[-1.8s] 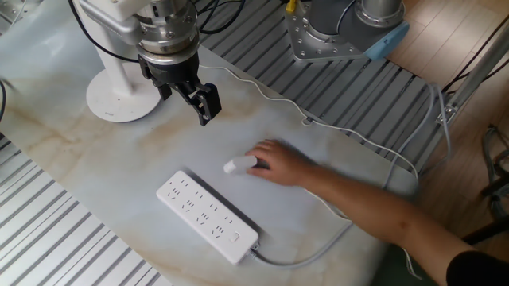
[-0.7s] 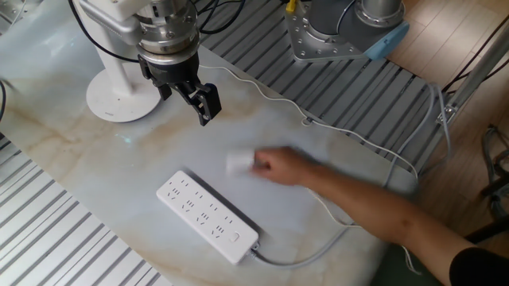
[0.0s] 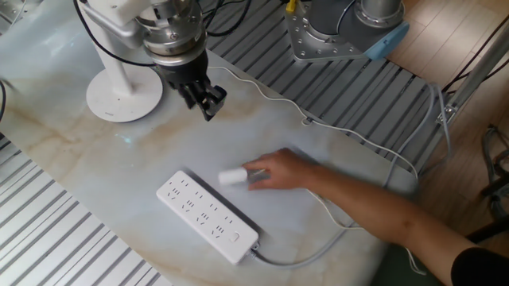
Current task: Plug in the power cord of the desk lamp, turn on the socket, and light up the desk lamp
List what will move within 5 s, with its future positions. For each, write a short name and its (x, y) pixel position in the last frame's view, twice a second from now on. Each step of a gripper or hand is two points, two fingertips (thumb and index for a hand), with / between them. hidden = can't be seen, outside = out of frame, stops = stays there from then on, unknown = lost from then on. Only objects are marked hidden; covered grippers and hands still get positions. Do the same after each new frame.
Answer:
white power adapter plug: (233, 177) (232, 173) (237, 185) (239, 181) (238, 170) (238, 160) (252, 135) (260, 121) stops
hand on the right: (248, 187)/(243, 166) (248, 175)/(249, 165) (251, 174)/(248, 169) (253, 172)/(250, 167) (252, 170)/(252, 165) (254, 164)/(255, 158) (264, 145)/(265, 139) (269, 136)/(273, 126) stops
gripper: (201, 110)/(201, 110) (210, 109)/(209, 109) (212, 110)/(212, 110) (214, 111)/(214, 111) (214, 112)/(214, 112) (213, 114)/(212, 114) (212, 116)/(211, 116) (212, 117)/(212, 117) (215, 114)/(200, 105) (216, 109)/(195, 98) (213, 108)/(191, 98)

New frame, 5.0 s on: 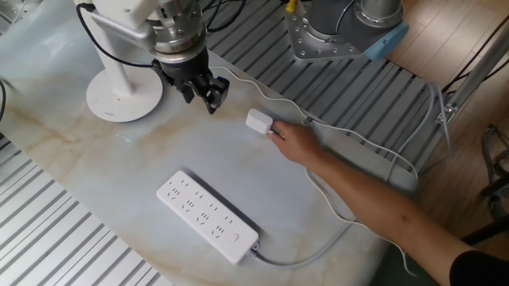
gripper: (213, 108)/(192, 98) (215, 105)/(202, 98) (214, 107)/(213, 107) (221, 114)/(221, 113) (226, 116)/(226, 116) (233, 123)/(233, 123) (225, 128)/(224, 127) (217, 120)/(217, 120) (215, 122)/(215, 121) (216, 120)/(216, 120) (219, 117)/(218, 117)

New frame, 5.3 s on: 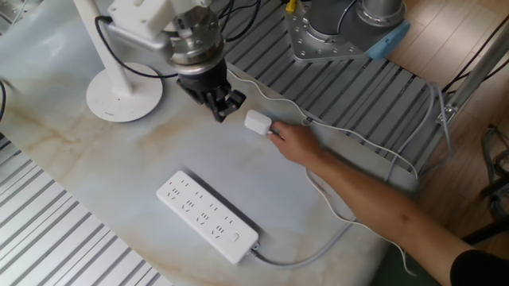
white power adapter plug: (258, 122) (256, 126) (251, 139) (246, 153) (242, 162) (240, 159) (240, 159) (240, 159) (237, 157) (231, 153) (230, 151)
hand on the right: (267, 135)/(272, 125) (266, 137)/(270, 126) (264, 143)/(265, 133) (259, 150)/(261, 142) (254, 154)/(257, 147) (253, 151)/(256, 144) (253, 150)/(255, 144) (253, 150)/(256, 143) (254, 149)/(255, 141) (254, 148)/(254, 137) (257, 144)/(250, 133)
gripper: (223, 115)/(223, 115) (235, 105)/(234, 105) (241, 106)/(241, 106) (248, 100)/(247, 99) (244, 131)/(244, 131) (248, 142)/(241, 139) (252, 149)/(235, 140) (252, 151)/(232, 141) (248, 152)/(231, 143) (245, 154)/(228, 144) (240, 153)/(232, 147)

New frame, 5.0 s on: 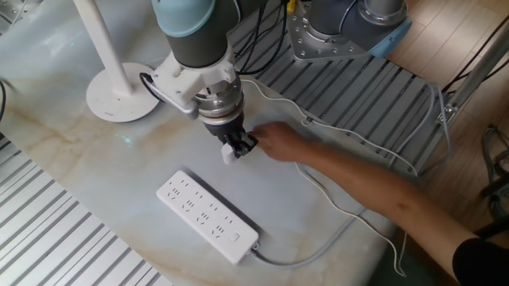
white power adapter plug: (230, 151) (227, 151) (222, 151) (216, 152) (212, 153) (206, 156) (201, 158) (194, 157) (190, 153) (192, 153) (192, 160)
hand on the right: (257, 144)/(250, 133) (254, 145)/(246, 134) (313, 163)/(306, 152) outside outside outside outside outside outside outside outside
gripper: (240, 153)/(232, 147) (233, 150)/(233, 150) (229, 149)/(228, 149) (221, 150)/(220, 150) (218, 151)/(218, 151) (209, 155)/(209, 155) (199, 158)/(199, 158) (190, 157)/(190, 157) (188, 152)/(188, 152) (191, 152)/(191, 152) (191, 161)/(191, 161)

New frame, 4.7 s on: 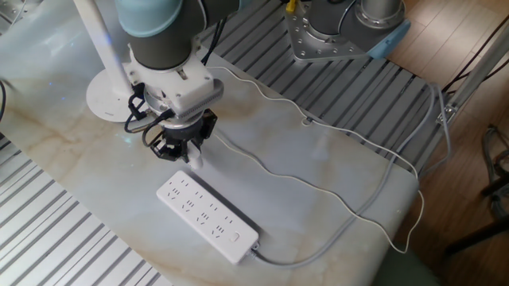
white power adapter plug: (193, 155) (191, 163) (187, 165) (184, 166) (184, 167) (185, 168) (185, 168) (185, 169) stops
hand on the left: outside outside outside (282, 246)/(235, 253) (270, 241)/(227, 246) (261, 236)/(220, 241) (261, 236)/(219, 243) stops
gripper: (192, 154)/(192, 155) (190, 164)/(189, 164) (185, 166)/(185, 166) (182, 168)/(182, 168) (183, 169)/(182, 170) (183, 170)/(183, 170) (184, 168)/(183, 168) (183, 171)/(183, 171) stops

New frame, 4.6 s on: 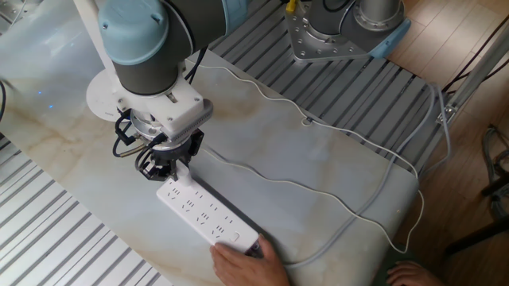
white power adapter plug: (182, 172) (182, 173) (183, 173) (183, 174) (183, 175) (181, 174) (177, 166) (175, 164) (175, 164) (175, 164) hidden
white power strip: (208, 217) (208, 217) (208, 217) (207, 217) (207, 217) (204, 215) (200, 208) stops
hand on the left: (261, 236)/(217, 245) (261, 236)/(217, 245) (261, 236)/(217, 245) (269, 248)/(229, 254) (283, 268)/(248, 270) (294, 284)/(264, 282) outside outside outside outside outside
gripper: (180, 173)/(180, 174) (181, 174)/(180, 174) (181, 174)/(180, 174) (181, 175)/(181, 175) (181, 177)/(181, 178) (184, 171)/(174, 180) (182, 156)/(161, 172) (181, 150)/(161, 165) (188, 148)/(182, 150) (209, 161)/(209, 161) (216, 193)/(215, 192)

